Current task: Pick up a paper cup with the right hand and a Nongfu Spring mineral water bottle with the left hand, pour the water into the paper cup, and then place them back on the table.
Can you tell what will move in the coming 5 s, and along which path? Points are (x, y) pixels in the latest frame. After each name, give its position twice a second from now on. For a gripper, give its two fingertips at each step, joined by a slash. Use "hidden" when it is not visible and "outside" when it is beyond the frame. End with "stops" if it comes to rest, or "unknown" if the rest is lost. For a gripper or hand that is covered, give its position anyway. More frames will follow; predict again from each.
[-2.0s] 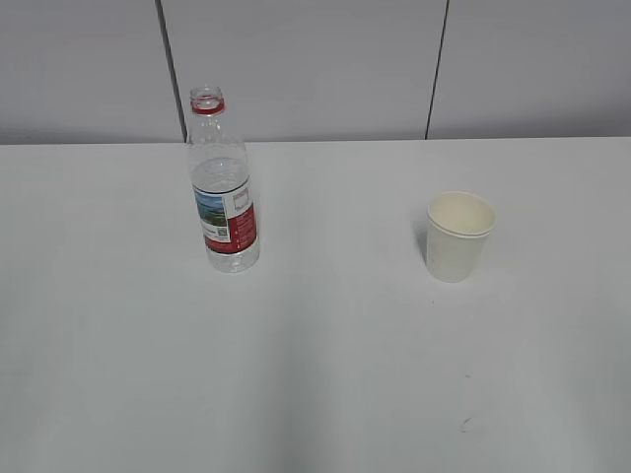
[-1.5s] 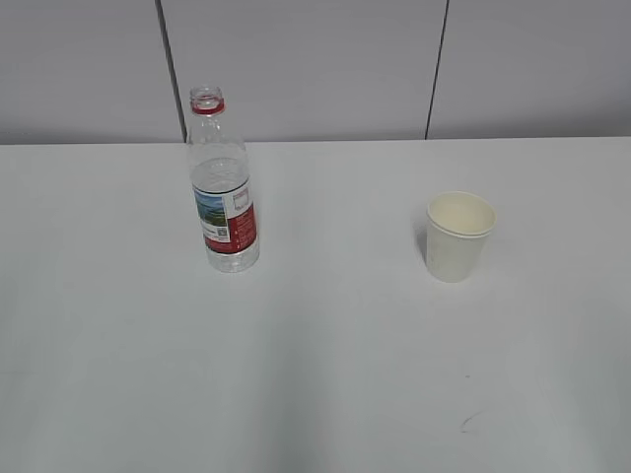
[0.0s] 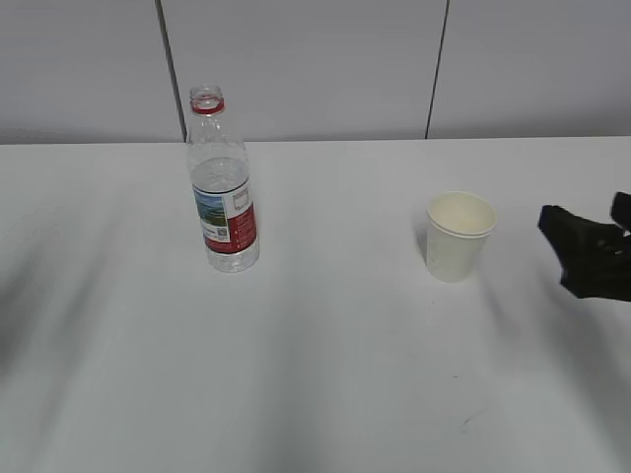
white paper cup: (458, 236) (458, 236) (458, 236) (459, 236) (459, 236) (457, 233) (455, 230) (454, 230) (454, 230) (454, 230) (440, 236)
robot's left gripper: outside outside outside outside outside outside outside/(20, 183) (2, 187)/(50, 204) (83, 212)/(125, 229) (171, 210)/(206, 227) (215, 196)/(250, 209)
robot's right gripper: (554, 215)/(616, 206) (493, 276)/(543, 266) (485, 276)/(533, 265) (475, 268)/(527, 256) (449, 266)/(497, 256) (430, 247)/(475, 236) (427, 238)/(465, 228) stops

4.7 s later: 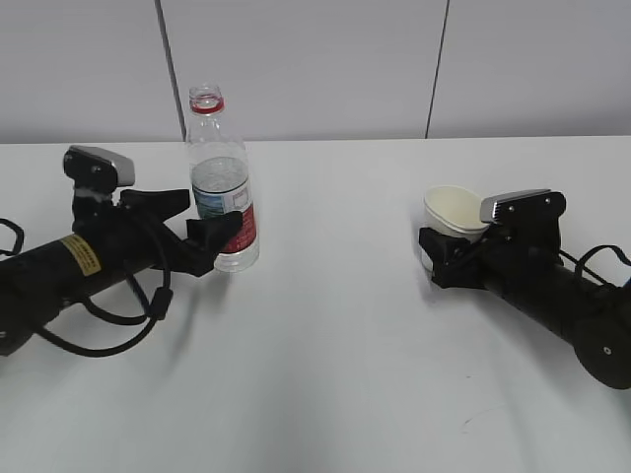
clear water bottle with red label: (223, 187) (227, 189) (232, 190) (231, 192) (218, 192) (200, 191) (191, 186) (191, 183) (191, 181) stops
white paper cup: (454, 230) (429, 240) (405, 251) (379, 260) (351, 262) (320, 262) (320, 264) (314, 267) (308, 270) (302, 274) (300, 277)
robot's left gripper: (196, 205)/(231, 220) (220, 197)/(252, 208) (229, 199)/(252, 209) (233, 200)/(255, 218) (212, 192)/(230, 219) (199, 179)/(212, 212) (189, 170)/(198, 204) (195, 164)/(204, 198) (195, 161)/(201, 196) (192, 153)/(198, 188) (194, 152)/(196, 186)
robot's right gripper: (429, 237)/(463, 228) (428, 237)/(462, 229) (391, 261)/(419, 244) (353, 277)/(372, 255) (331, 276)/(343, 253) (301, 278)/(313, 252) (304, 280)/(316, 255) (297, 280)/(310, 253) (296, 277)/(310, 252) (283, 294)/(295, 267) (283, 296)/(296, 269)

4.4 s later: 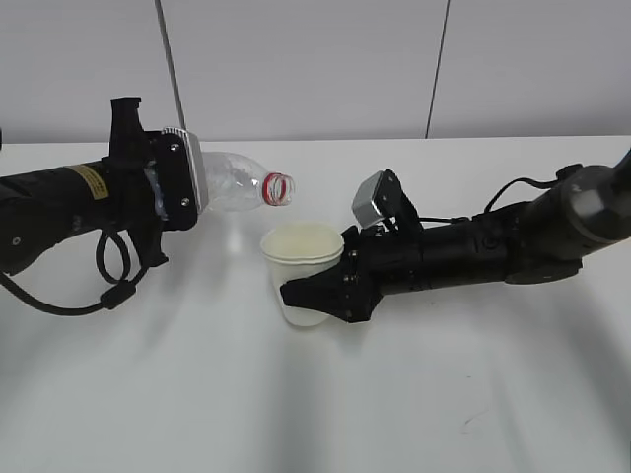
clear water bottle with red label: (191, 178) (191, 177) (191, 175) (190, 172) (190, 168) (190, 167) (189, 166) stops
robot's left gripper: (192, 155)/(198, 190) (193, 152)/(196, 187) (190, 145)/(192, 179) (189, 138)/(190, 172) (189, 135)/(189, 170) (189, 135)/(189, 169) (187, 134)/(188, 168) stops

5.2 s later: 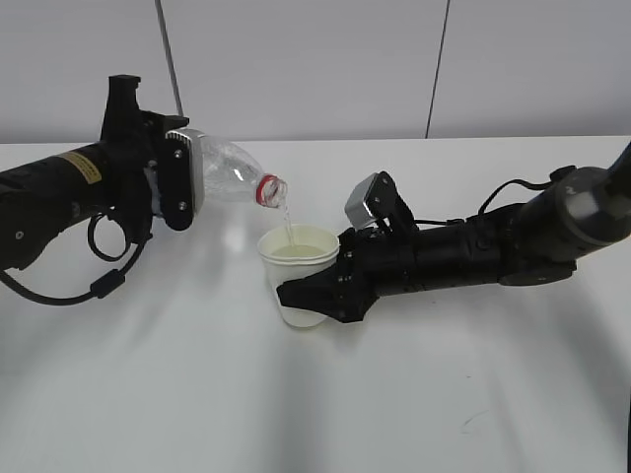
clear water bottle with red label: (188, 162) (185, 159) (181, 150) (171, 131) (162, 124) (163, 129) (164, 129) stops
white paper cup: (300, 274) (300, 270) (303, 258) (308, 250) (328, 236) (352, 221) (382, 207) (413, 193) (431, 184) stops
robot's left gripper: (183, 129)/(186, 163) (181, 129)/(186, 163) (170, 128)/(185, 161) (158, 134)/(186, 154) (161, 153)/(191, 158) (161, 145)/(192, 149) (160, 139)/(191, 143) (164, 150)/(194, 155) stops
robot's right gripper: (284, 291)/(298, 265) (284, 286)/(298, 261) (284, 271)/(300, 248) (291, 261)/(308, 239) (306, 253)/(324, 232) (336, 217)/(359, 202) (367, 186)/(395, 176) (403, 173)/(434, 167) (406, 189)/(438, 185) (401, 192)/(440, 185) (398, 199)/(438, 190)

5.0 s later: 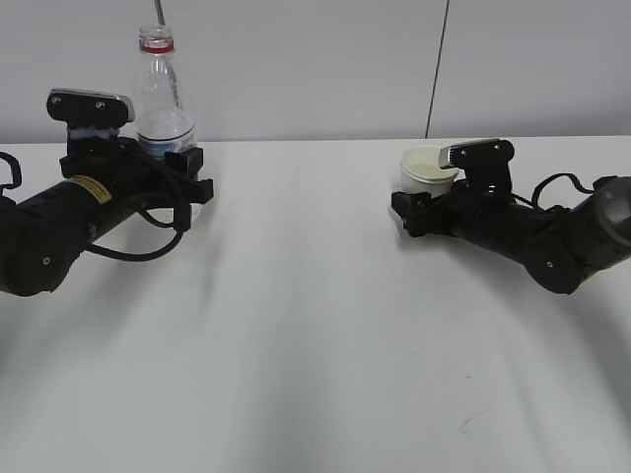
clear water bottle with red label: (167, 132) (167, 132) (167, 138) (168, 144) (161, 152) (161, 163) (159, 167) (164, 169) stops
robot's left gripper: (166, 151)/(196, 156) (166, 151)/(196, 156) (166, 151)/(196, 156) (166, 155)/(196, 159) (161, 176)/(190, 179) (159, 181)/(191, 183) (150, 177)/(190, 180) (129, 172)/(171, 177) (100, 147)/(146, 151) (69, 170)/(119, 175) outside/(49, 214)
robot's right gripper: (398, 200)/(438, 192) (404, 207)/(442, 199) (409, 214)/(447, 206) (423, 214)/(463, 205) (438, 210)/(480, 198) (446, 206)/(489, 194) (456, 207)/(500, 194) (476, 198)/(524, 184) (494, 175)/(547, 171) (531, 171)/(592, 166) (536, 184)/(606, 185)

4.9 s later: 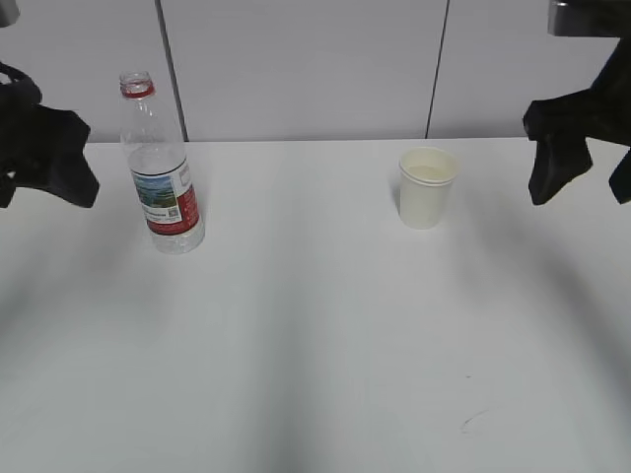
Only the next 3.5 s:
robot's left gripper: (21, 191)/(79, 191) outside outside outside stops
robot's right gripper: (539, 190)/(608, 189) (524, 182)/(593, 187) (594, 201)/outside outside outside outside outside outside

